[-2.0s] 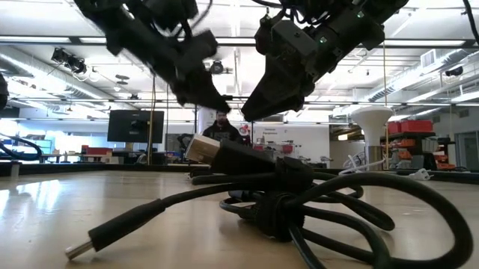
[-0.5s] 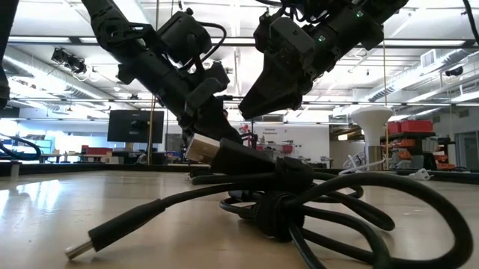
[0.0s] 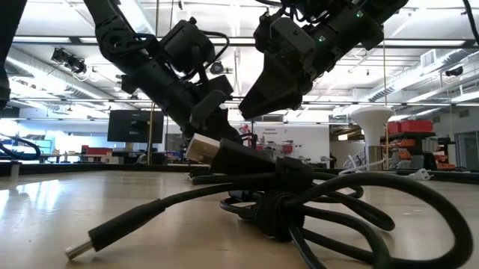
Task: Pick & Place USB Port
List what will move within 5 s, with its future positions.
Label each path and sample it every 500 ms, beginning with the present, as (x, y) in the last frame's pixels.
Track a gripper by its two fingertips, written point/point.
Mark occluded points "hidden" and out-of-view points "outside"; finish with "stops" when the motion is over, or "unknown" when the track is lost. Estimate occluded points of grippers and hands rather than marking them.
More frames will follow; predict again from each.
black cable bundle with red strap: (213, 173) (213, 173) (211, 171) (209, 133) (207, 94) (205, 59) (205, 43) (210, 37) (230, 35) hidden hidden
robot's left gripper: (236, 160)/(243, 157) (245, 175)/(252, 173) (251, 169)/(252, 169) (243, 137)/(243, 137) (231, 82)/(232, 82) (223, 42)/(223, 42) (225, 27)/(225, 27) (229, 17)/(229, 17) (220, 19)/(222, 17) (192, 30)/(194, 29) (187, 40)/(188, 39)
robot's right gripper: (242, 109)/(245, 116) (241, 108)/(244, 115) (242, 110)/(245, 117) (243, 114)/(246, 120) (227, 90)/(231, 100) (208, 46)/(212, 64) (204, 27)/(211, 51) (207, 32)/(208, 36) (215, 32)/(217, 36) outside outside

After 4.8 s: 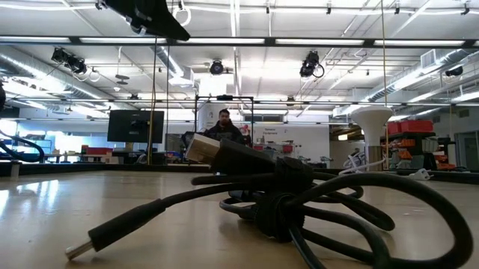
robot's left gripper: (188, 37)/(189, 36) (185, 42)/(187, 42) (183, 46)/(185, 45) (183, 46)/(185, 46) (183, 46)/(185, 46) (188, 51)/(189, 51) (226, 123)/(225, 125) (240, 165)/(233, 174) (230, 172)/(223, 179) (228, 174)/(227, 174) (231, 87)/(231, 87)
robot's right gripper: outside outside outside outside outside (393, 42)/(393, 61) (341, 53)/(343, 63) (340, 53)/(342, 63) (338, 50)/(339, 60) (338, 50)/(339, 60) (327, 43)/(331, 53)

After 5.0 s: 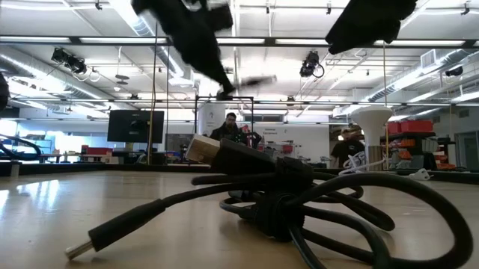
short black USB cable: (244, 86) (208, 11) (213, 15) (228, 23) (234, 27) (299, 11) hidden hidden hidden hidden hidden
robot's left gripper: (231, 87)/(231, 87) (204, 14)/(203, 14) (209, 21)/(209, 20) (227, 27)/(227, 26) (229, 26)/(229, 20) (216, 7)/(218, 4) (199, 20)/(204, 20) (195, 22)/(201, 23) (196, 22)/(201, 23) (194, 23)/(200, 25) (149, 13)/(150, 14)
robot's right gripper: (327, 43)/(331, 53) (276, 15)/(282, 25) (234, 5)/(241, 18) (229, 4)/(236, 17) (235, 14)/(236, 15) outside outside outside outside outside outside/(436, 34)

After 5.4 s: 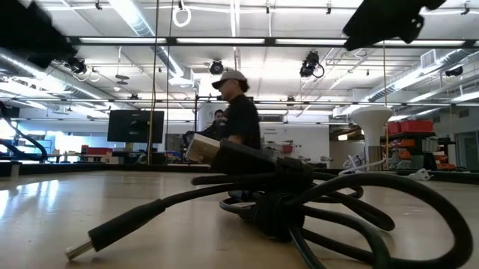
looped black cable: hidden hidden hidden hidden hidden (180, 2) (212, 2) (242, 3) (260, 4) (293, 4) hidden
robot's left gripper: (73, 51)/(57, 38) outside outside outside outside (212, 2)/(211, 2) outside outside outside outside (242, 13)/(247, 10)
robot's right gripper: (347, 35)/(348, 48) (326, 52)/(330, 60) (325, 53)/(328, 62) (325, 53)/(329, 62) (325, 54)/(328, 62) (324, 66)/(328, 70) (287, 17)/(293, 23) outside/(259, 6) (247, 3)/(248, 5) (272, 3)/(272, 4) outside

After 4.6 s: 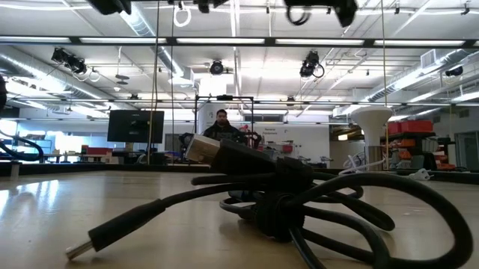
robot's left gripper: outside (241, 18)/(245, 16) (239, 28)/(243, 25) (238, 23)/(243, 20) (238, 24)/(243, 21) (238, 27)/(242, 24) (237, 28)/(242, 25) (237, 30)/(241, 27) (237, 30)/(241, 28) (235, 36)/(239, 34) (235, 37)/(239, 35)

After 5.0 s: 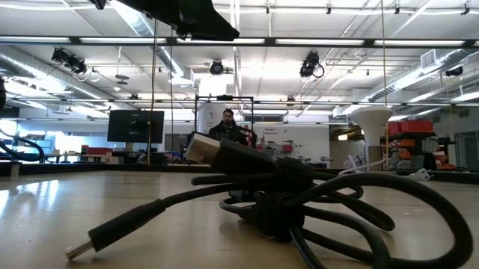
robot's left gripper: (235, 37)/(239, 35) (235, 38)/(238, 36) (235, 38)/(238, 36) (235, 38)/(238, 36) (234, 38)/(238, 36) (233, 43)/(236, 42) (232, 44)/(236, 42) (232, 45)/(236, 43) (231, 48)/(234, 46) (229, 51)/(232, 50) (214, 87)/(210, 80)
robot's right gripper: outside outside outside outside outside outside outside outside outside outside (385, 73)/(366, 105)

